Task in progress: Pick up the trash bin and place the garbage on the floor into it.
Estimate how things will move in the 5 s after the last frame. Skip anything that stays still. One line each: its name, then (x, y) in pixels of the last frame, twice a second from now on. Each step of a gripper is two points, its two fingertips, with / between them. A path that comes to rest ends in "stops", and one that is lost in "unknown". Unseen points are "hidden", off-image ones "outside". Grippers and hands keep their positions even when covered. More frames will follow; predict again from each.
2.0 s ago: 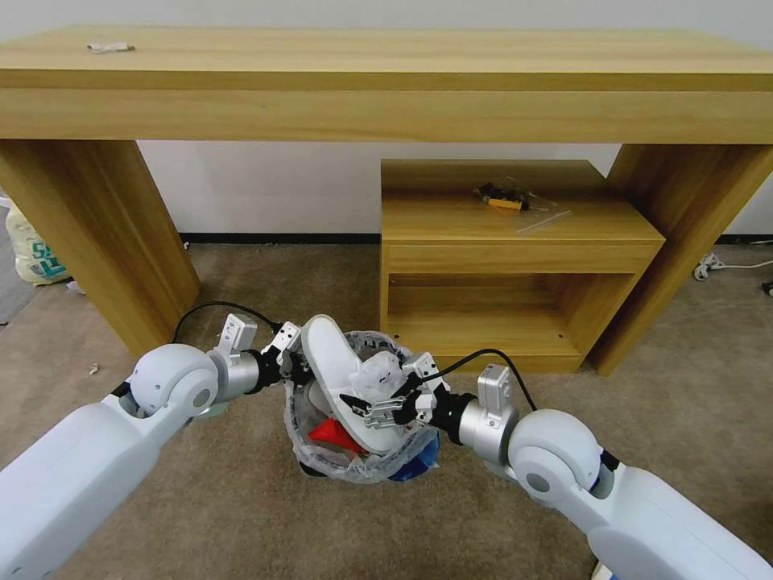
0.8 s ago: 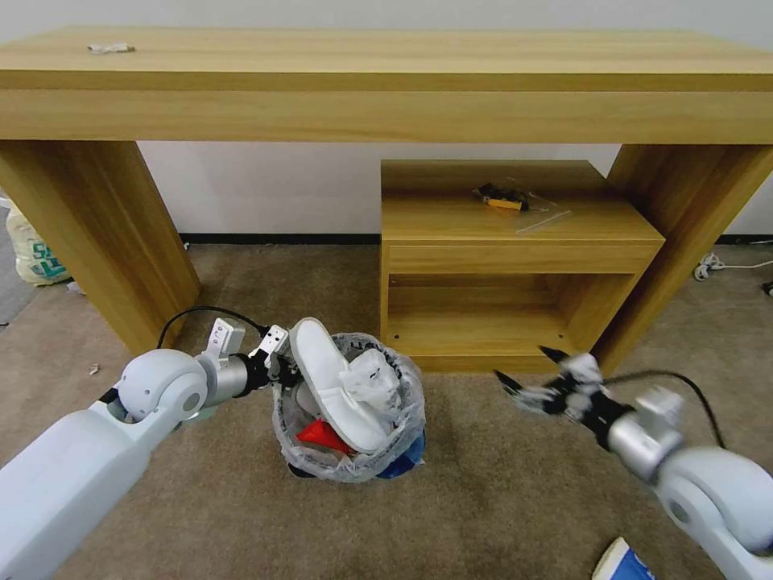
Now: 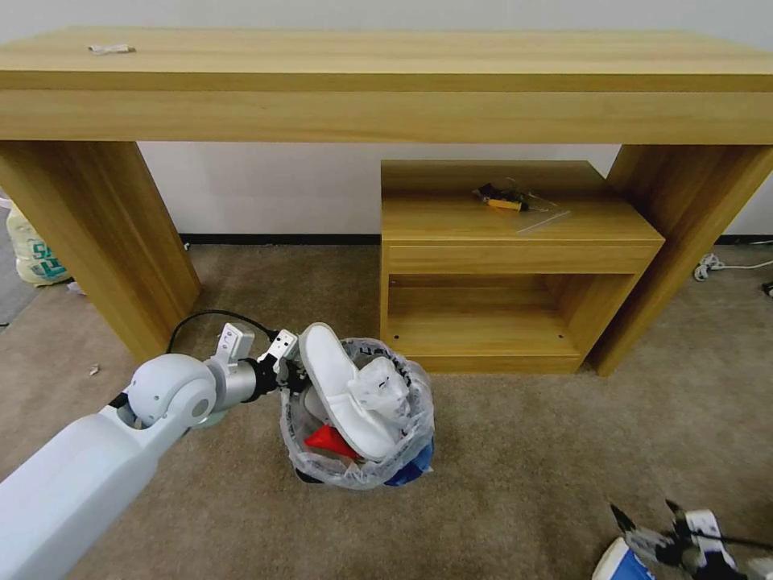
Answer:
blue and white paper cup: (623, 569) (623, 569) hidden hidden hidden hidden hidden (585, 420) (465, 319) (409, 338) (394, 355)
robot's right gripper: (675, 513)/(618, 515) outside/(618, 566) outside/(592, 557) outside/(616, 567) outside/(632, 572) outside (635, 546)/(635, 545) (588, 421)/(588, 421) (485, 330)/(484, 330) (425, 344)/(425, 344) (420, 367)/(420, 367)

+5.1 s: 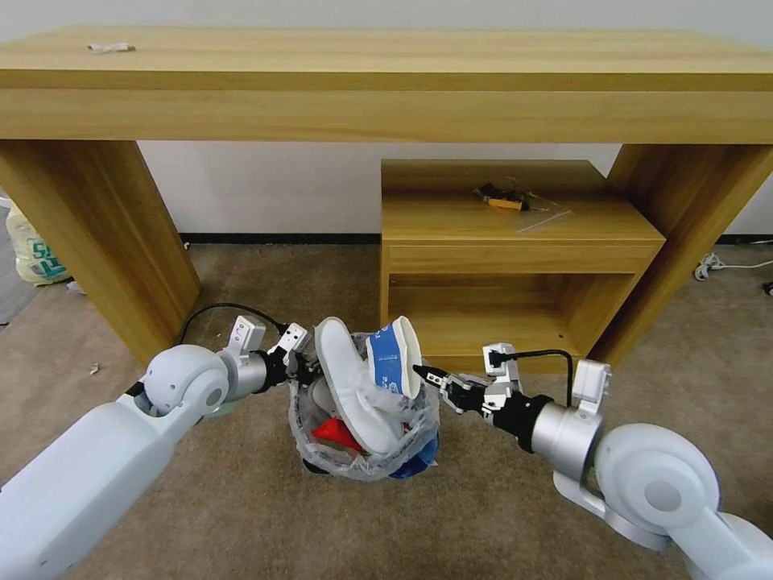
trash bin with plastic liner: (364, 408) (364, 413) (372, 407) (369, 411) (368, 411) (355, 404) (331, 398) (300, 405) (295, 416) stops
blue and white paper cup: (394, 358) (382, 360) (379, 368) (381, 369) (380, 365) (364, 357) (339, 348) (306, 352) (300, 364) (298, 361) (298, 354)
robot's left gripper: (334, 364)/(334, 364) (336, 366)/(336, 366) (341, 366)/(342, 366) (340, 368)/(340, 368) (340, 368)/(340, 368) (323, 364)/(323, 364) (291, 359)/(291, 359) (260, 377)/(260, 377) (257, 387)/(257, 388) (256, 390)/(262, 391) (245, 388)/(272, 394)
robot's right gripper: (417, 367)/(417, 367) (403, 368)/(403, 368) (397, 379)/(397, 379) (404, 371)/(393, 372) (430, 355)/(396, 360) (476, 321)/(430, 334) (567, 326)/(517, 329) (633, 360)/(576, 359) (634, 368)/(579, 364) (628, 369)/(574, 364) (627, 369)/(572, 364)

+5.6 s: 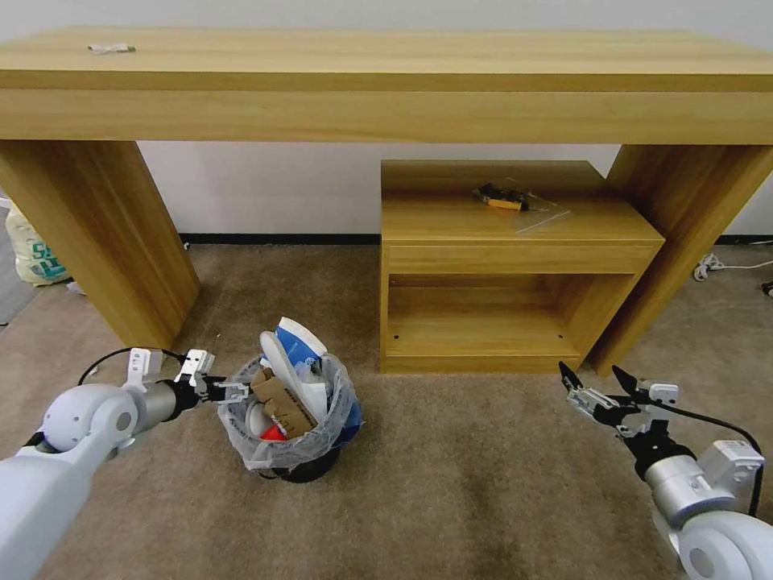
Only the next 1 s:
robot's left gripper: (223, 382)/(261, 387) (203, 358)/(245, 354) (136, 358)/(192, 349)

